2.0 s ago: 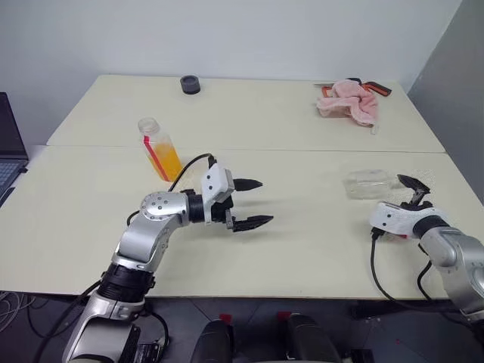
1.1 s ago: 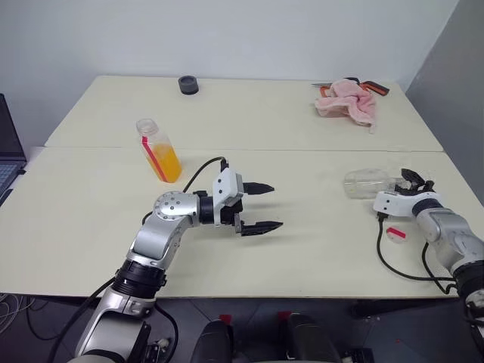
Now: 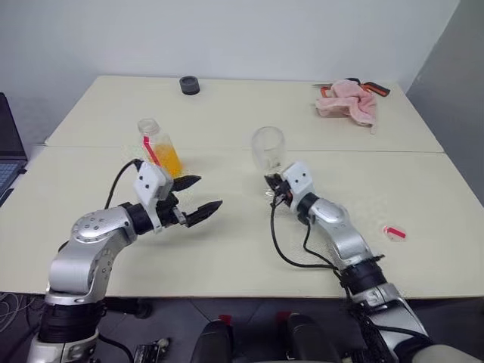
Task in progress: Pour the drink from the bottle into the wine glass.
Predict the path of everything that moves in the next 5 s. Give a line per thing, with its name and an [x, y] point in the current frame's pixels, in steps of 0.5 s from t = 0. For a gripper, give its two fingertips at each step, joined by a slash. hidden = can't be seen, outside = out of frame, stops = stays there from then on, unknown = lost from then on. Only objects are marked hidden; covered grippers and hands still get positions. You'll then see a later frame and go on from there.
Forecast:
clear wine glass: [269, 159] [256, 159] [258, 158] [259, 158] [261, 158] [262, 158] [265, 158] stops
clear bottle of orange drink: [160, 151] [160, 151] [160, 151] [160, 151] [160, 151] [160, 151] [160, 151] [160, 151] [160, 151] [161, 150] [195, 144]
left gripper: [202, 178]/[223, 201] [199, 161]/[223, 186] [195, 158]/[220, 182] [193, 157]/[217, 182] [193, 166]/[217, 189] [174, 183]/[201, 199] [144, 170]/[175, 178] [136, 156]/[168, 162] [140, 148]/[173, 153] [148, 144]/[175, 148] [183, 139]/[209, 146]
right gripper: [265, 176]/[272, 173] [251, 177]/[259, 173] [240, 188]/[261, 173] [244, 192]/[264, 175] [262, 207]/[281, 188] [272, 229]/[288, 202] [261, 226]/[276, 197] [256, 226]/[271, 194] [256, 227]/[270, 194] [257, 224]/[271, 190] [268, 196]/[289, 164]

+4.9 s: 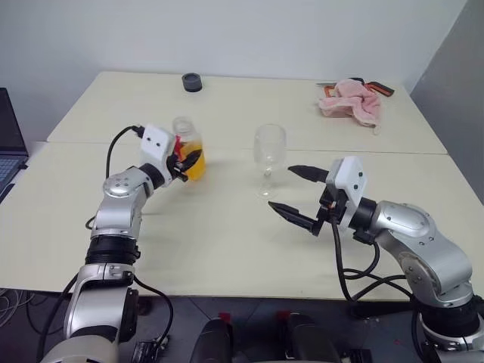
clear bottle of orange drink: [188, 149] [222, 125] [231, 112] [239, 108] [239, 108] [240, 106] [241, 103] [243, 99] [241, 97] [240, 95] [239, 93]
left gripper: [176, 144]/[202, 150] [211, 121]/[235, 129] [225, 105]/[247, 118] [246, 92]/[244, 116] [245, 93]/[243, 118] [247, 92]/[242, 116] [250, 87]/[242, 111] [252, 84]/[243, 108] [250, 80]/[240, 104] [250, 78]/[240, 102] [249, 76]/[238, 101]
right gripper: [268, 202]/[287, 168] [268, 175]/[294, 146] [275, 165]/[303, 138] [274, 169]/[302, 142] [277, 168]/[305, 144] [278, 168]/[306, 144] [279, 170]/[306, 147] [279, 173]/[306, 150] [287, 176]/[314, 151] stops

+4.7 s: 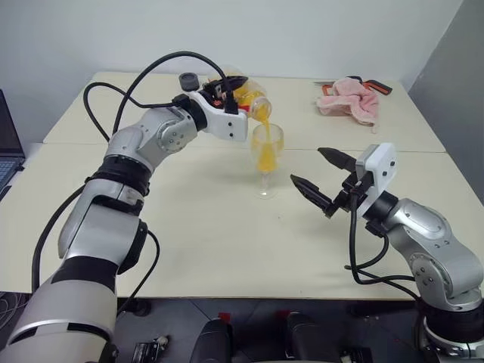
clear bottle of orange drink: [239, 94] [239, 93] [239, 92] [238, 89] [237, 89] [239, 91] [238, 95] [194, 123] [166, 148] [159, 157] [157, 160]
left gripper: [249, 77]/[238, 101] [249, 76]/[238, 100] [248, 75]/[238, 99] [248, 72]/[237, 97] [247, 71]/[236, 96] [247, 74]/[238, 98] [239, 80]/[245, 101] [184, 116]/[208, 124] [154, 142]/[180, 146] [144, 150]/[174, 155] [138, 154]/[178, 159]
right gripper: [290, 175]/[318, 149] [289, 177]/[316, 152] [288, 180]/[314, 154] [287, 181]/[312, 156] [286, 183]/[311, 157] [285, 183]/[310, 157] [282, 185]/[307, 157] [268, 203]/[287, 168] [257, 209]/[274, 172] [253, 202]/[270, 167] [254, 204]/[271, 169]

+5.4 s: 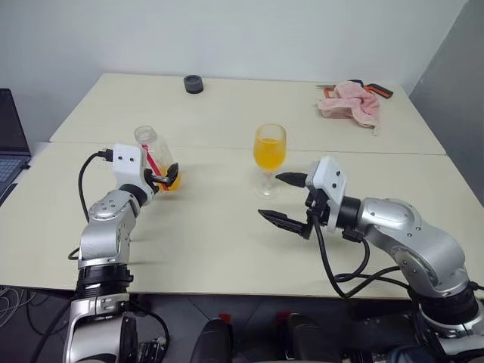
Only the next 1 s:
left gripper: [137, 157]/[178, 163] [133, 168]/[175, 172] [129, 181]/[166, 183]
right gripper: [258, 210]/[275, 176] [279, 220]/[300, 194] [302, 201]/[329, 189]

